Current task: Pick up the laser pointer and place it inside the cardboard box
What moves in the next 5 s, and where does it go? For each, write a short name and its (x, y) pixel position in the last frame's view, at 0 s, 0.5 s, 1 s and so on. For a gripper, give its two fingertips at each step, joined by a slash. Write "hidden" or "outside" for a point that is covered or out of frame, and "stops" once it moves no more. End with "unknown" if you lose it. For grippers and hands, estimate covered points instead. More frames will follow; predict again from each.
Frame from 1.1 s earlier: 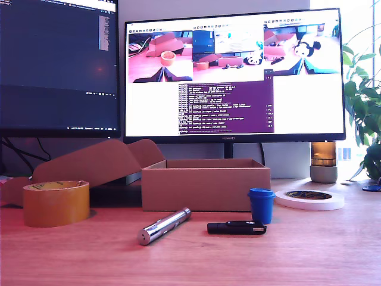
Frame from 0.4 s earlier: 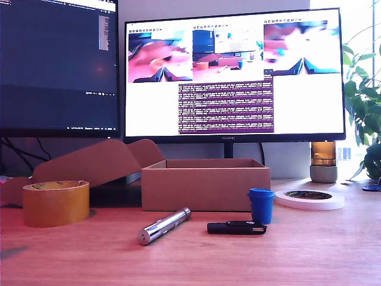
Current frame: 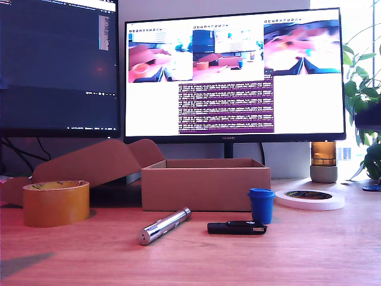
silver laser pointer: (165, 226) (165, 226) (165, 226) (165, 226) (165, 226) (166, 226) (169, 226) (179, 155) (181, 130) (184, 102) (194, 107)
left gripper: outside (62, 151)/(61, 157) (112, 154)/(111, 157) (142, 213)/(166, 211) (147, 226)/(166, 227) (151, 233)/(164, 237) (155, 235)/(161, 238) (163, 164)/(169, 167) (168, 138)/(174, 139) (174, 110)/(179, 111) (185, 115)/(190, 116)
right gripper: (356, 126)/(355, 118) (333, 126)/(330, 116) (336, 128)/(333, 119) (338, 131)/(336, 122) (338, 131)/(336, 122) (338, 131)/(336, 122) (338, 131)/(336, 122) (361, 166)/(360, 157) (350, 133)/(348, 125) (345, 116)/(344, 107) (345, 113)/(344, 105)

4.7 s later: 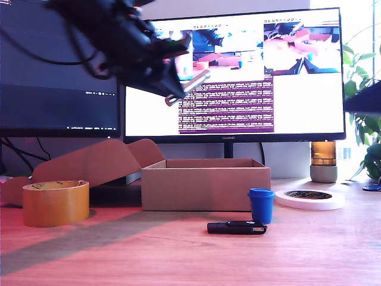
silver laser pointer: (188, 88) (199, 120) (205, 142) (204, 155) hidden hidden hidden hidden hidden hidden hidden
left gripper: (178, 97)/(183, 98) (189, 128)/(194, 129) (194, 148)/(200, 150) (194, 161)/(199, 163) (191, 167)/(199, 167) (195, 165)/(200, 165) (176, 148)/(179, 149) (141, 125)/(143, 126) (106, 101)/(107, 103) outside outside
right gripper: (345, 111)/(344, 103) (345, 114)/(344, 106) (346, 106)/(344, 98) (347, 102)/(346, 93) (348, 102)/(347, 93) (349, 104)/(348, 95) outside outside outside outside outside

